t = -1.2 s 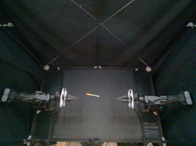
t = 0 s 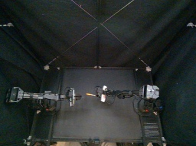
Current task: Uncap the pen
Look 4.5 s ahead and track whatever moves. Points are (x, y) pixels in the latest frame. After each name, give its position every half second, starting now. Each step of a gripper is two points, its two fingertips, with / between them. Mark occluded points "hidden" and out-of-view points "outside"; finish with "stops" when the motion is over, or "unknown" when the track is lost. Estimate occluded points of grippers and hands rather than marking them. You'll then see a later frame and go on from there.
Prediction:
white pen body: (93, 95) (93, 95) (93, 95) (92, 97) (91, 98) (90, 98) (89, 97) (91, 97) (95, 97) (97, 96)
orange pen cap: (89, 94) (89, 94) (89, 94) (87, 96) (86, 98) (84, 97) (84, 97) (83, 97) (82, 97) (81, 97)
robot's left gripper: (83, 96)/(83, 98) (84, 94)/(83, 101) (84, 94)/(84, 101) (84, 92)/(84, 99) (84, 92)/(84, 100) (83, 93)/(84, 99) (83, 93)/(84, 100) (84, 95)/(84, 98) (82, 95)/(82, 98) (81, 96)/(81, 99)
robot's right gripper: (98, 98)/(99, 93) (99, 99)/(100, 94) (100, 100)/(101, 95) (102, 99)/(102, 97) (99, 100)/(99, 98) (97, 101)/(97, 99) (96, 101)/(96, 99) (97, 101)/(97, 98) (102, 100)/(102, 98) (105, 100)/(105, 98)

